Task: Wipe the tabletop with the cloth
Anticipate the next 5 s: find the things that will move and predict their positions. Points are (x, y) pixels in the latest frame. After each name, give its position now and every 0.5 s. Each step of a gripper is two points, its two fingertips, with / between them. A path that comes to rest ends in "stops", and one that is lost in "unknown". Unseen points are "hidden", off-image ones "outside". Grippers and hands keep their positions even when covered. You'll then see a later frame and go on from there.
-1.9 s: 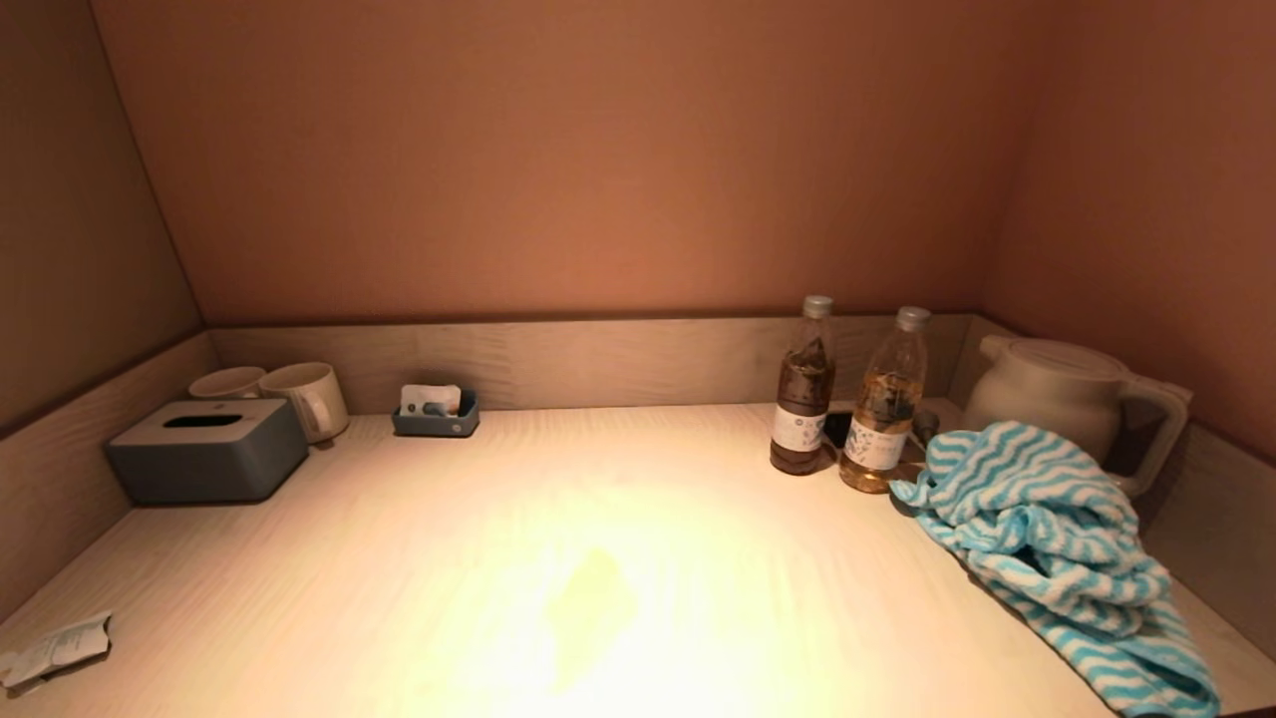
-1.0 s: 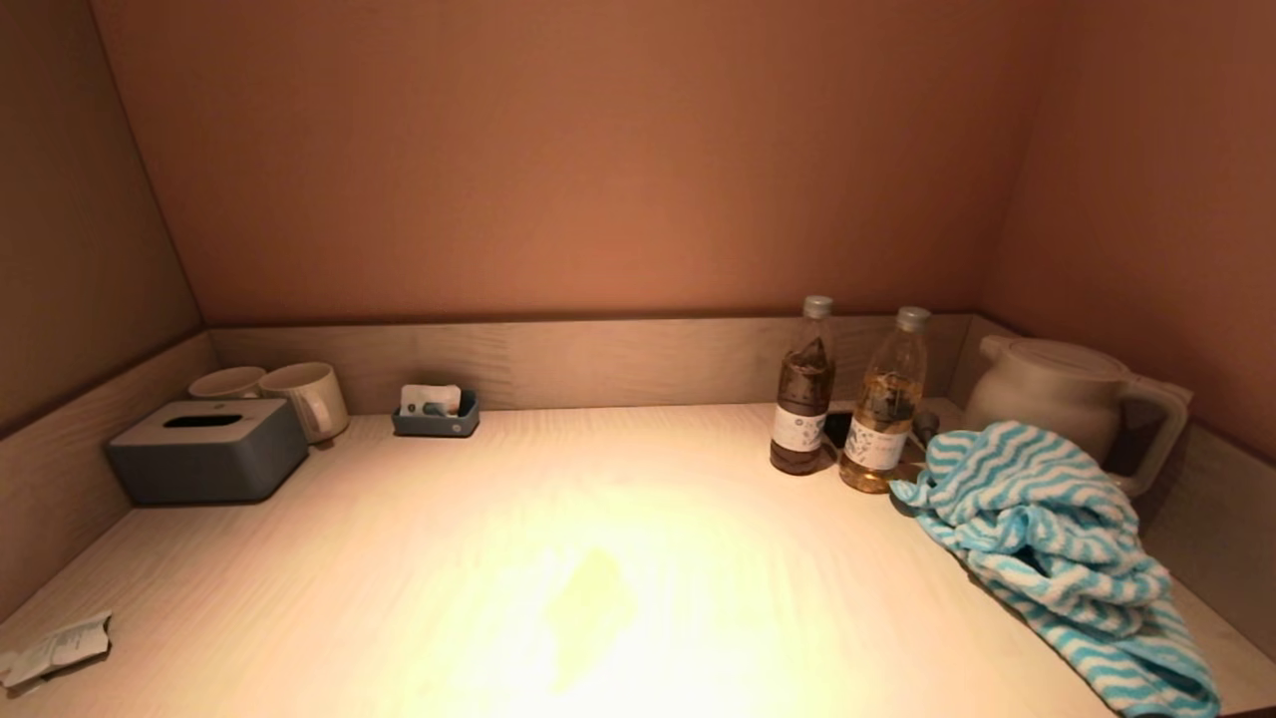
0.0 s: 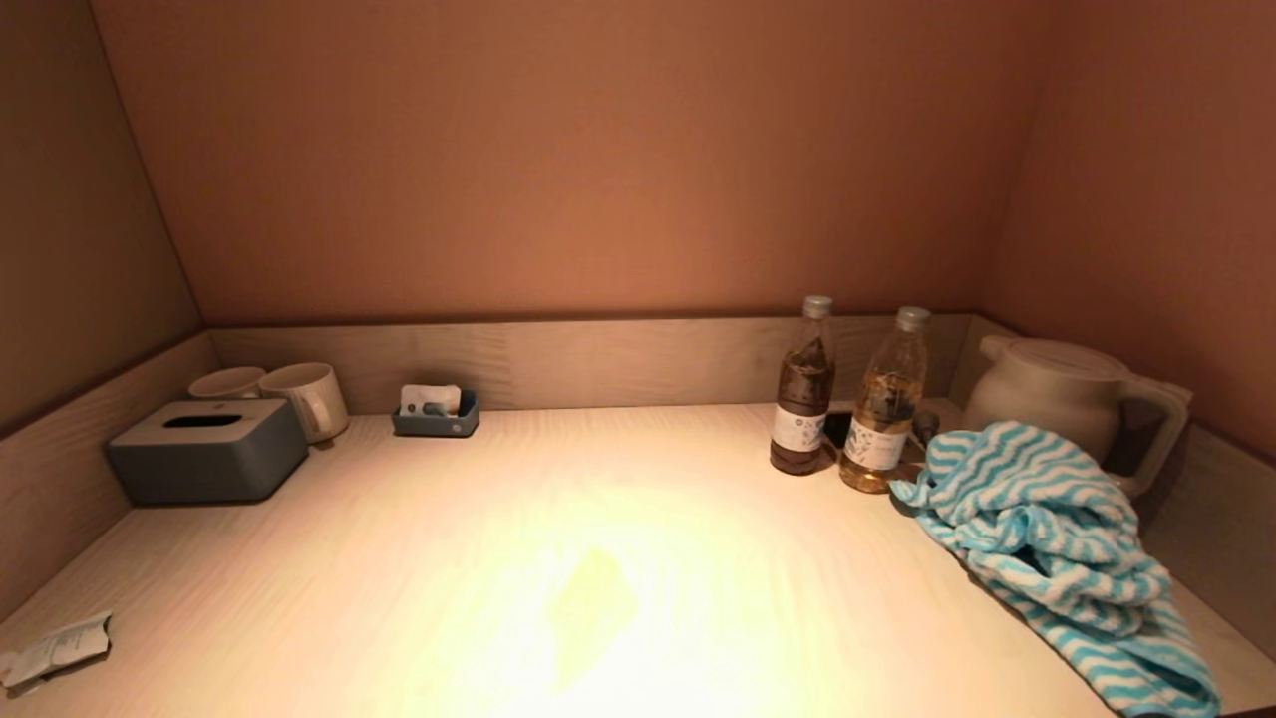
blue and white striped cloth: (1055, 546) (1055, 546) (1055, 546) (1055, 546) (1054, 547) (1052, 551) (1051, 551) (1019, 515) (954, 472) (898, 504) (844, 547)
robot's right gripper: outside (1093, 461)/(1094, 461) (1079, 481)/(1080, 482) (1058, 494)/(1130, 499) (1014, 510)/(1114, 518) (980, 524)/(1077, 532) (1034, 524)/(1042, 525) (1036, 454)/(1043, 454) (961, 393)/(967, 392) (866, 408)/(872, 406) (780, 448)/(785, 446)

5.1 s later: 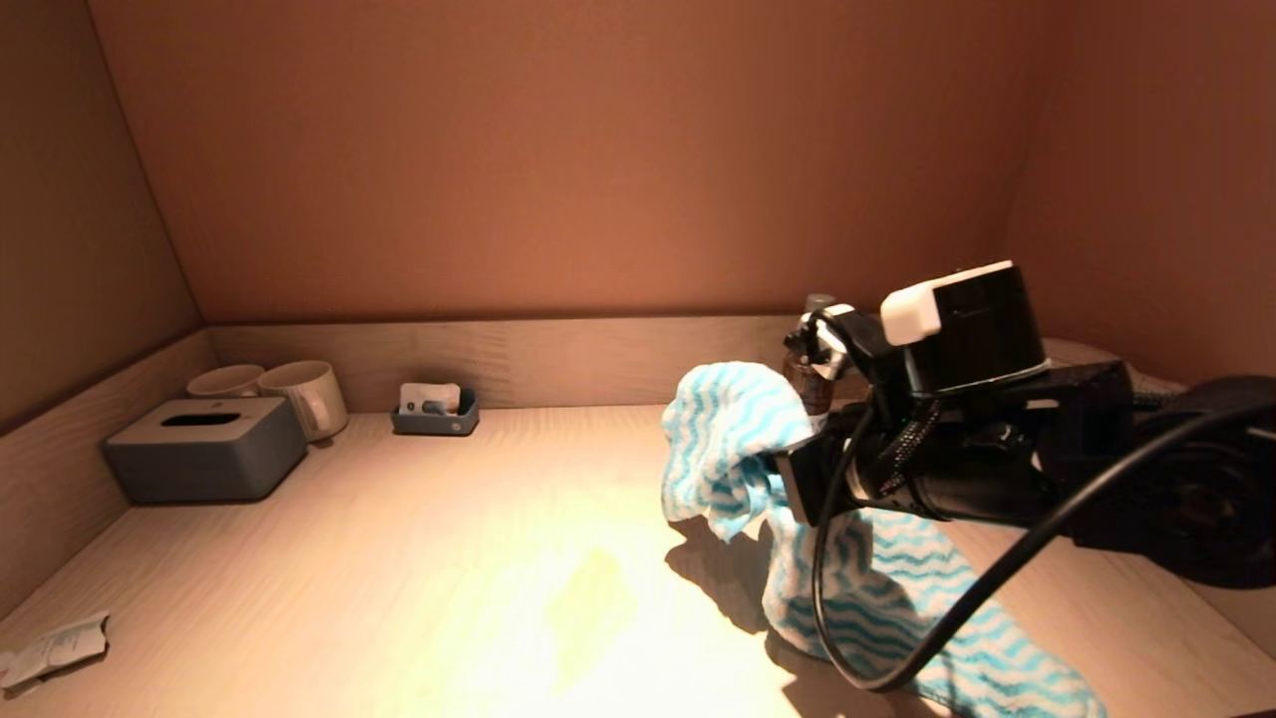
blue and white striped cloth: (837, 552) (763, 586) (714, 612) (714, 607) (726, 600) (759, 587) (776, 601) (738, 609) (702, 602) (726, 580) (750, 605)
robot's right gripper: (768, 451)/(774, 448) (661, 497)/(666, 494) (592, 570)/(597, 566) (586, 662)/(590, 657) (587, 598)/(591, 595) (676, 565)/(680, 562) (648, 635)/(653, 631) (572, 636)/(577, 632) (552, 570)/(557, 566) (642, 522)/(646, 519) (641, 603)/(645, 599)

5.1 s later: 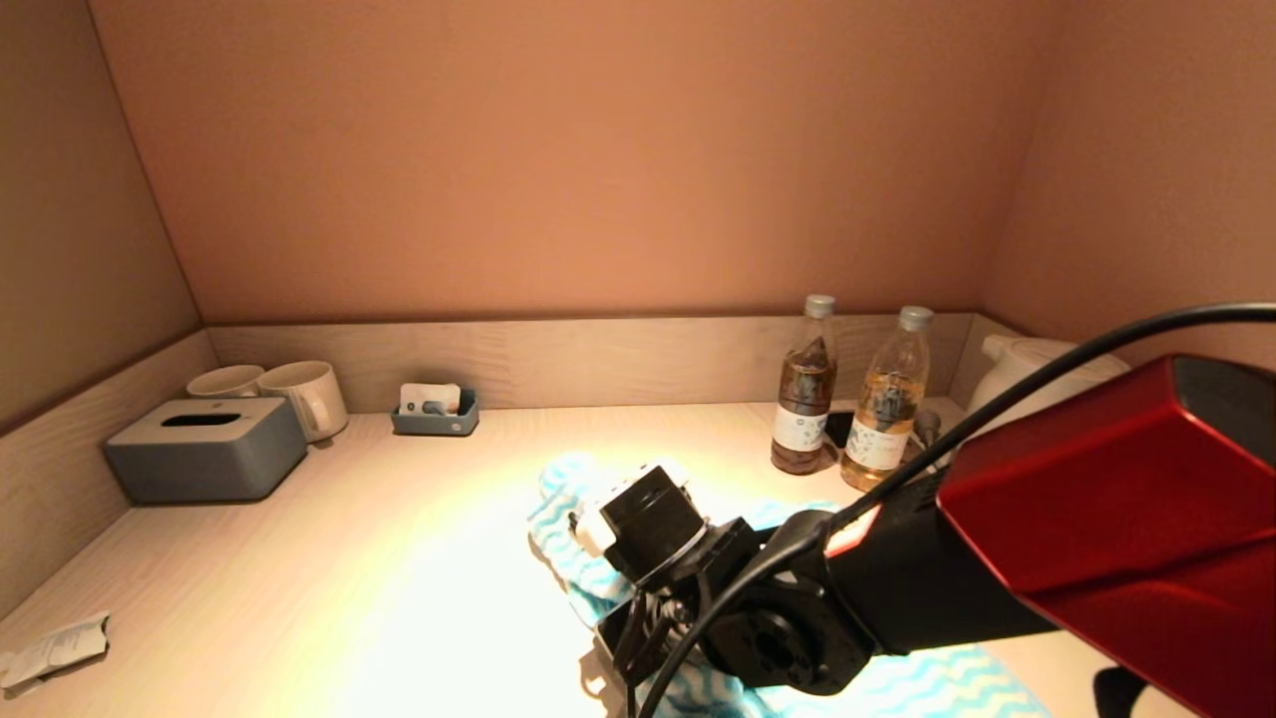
blue and white striped cloth: (754, 608) (718, 612) (710, 602) (742, 585) (810, 578) (886, 540) (995, 477) (1085, 462) (1142, 475) (1130, 513) (1124, 552)
robot's right gripper: (631, 615)/(636, 611) (554, 610)/(560, 606) (582, 543)/(587, 541) (678, 515)/(682, 513) (747, 471)/(752, 469) (879, 380)/(884, 379) (1049, 313)/(1056, 312) (1156, 268)/(1164, 267) (1232, 339)/(1241, 339) (1183, 460)/(1190, 460) (1166, 535)/(1173, 535)

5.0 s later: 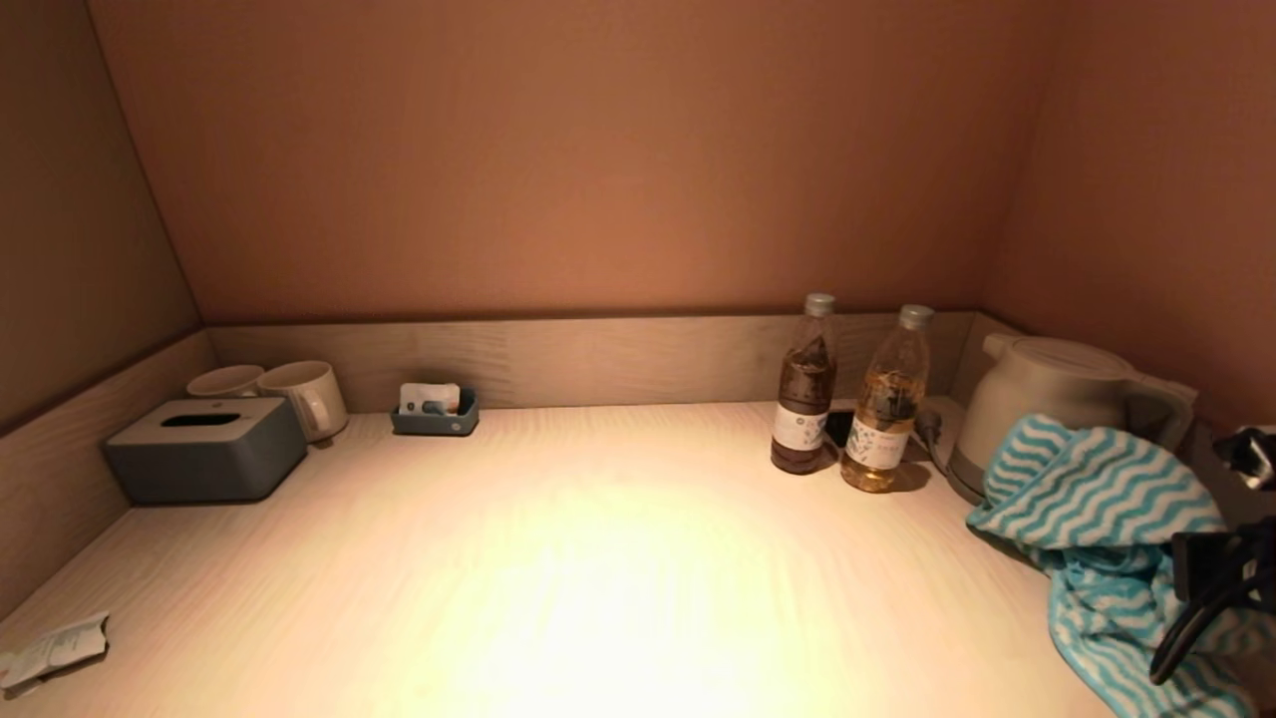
robot's right gripper: (1166, 535)/(1173, 535) (1149, 561)/(1156, 561) (1143, 550)/(1150, 550) (1135, 547)/(1151, 547) (1114, 532)/(1195, 531) (1126, 505)/(1248, 497) (1233, 475)/outside outside outside outside outside

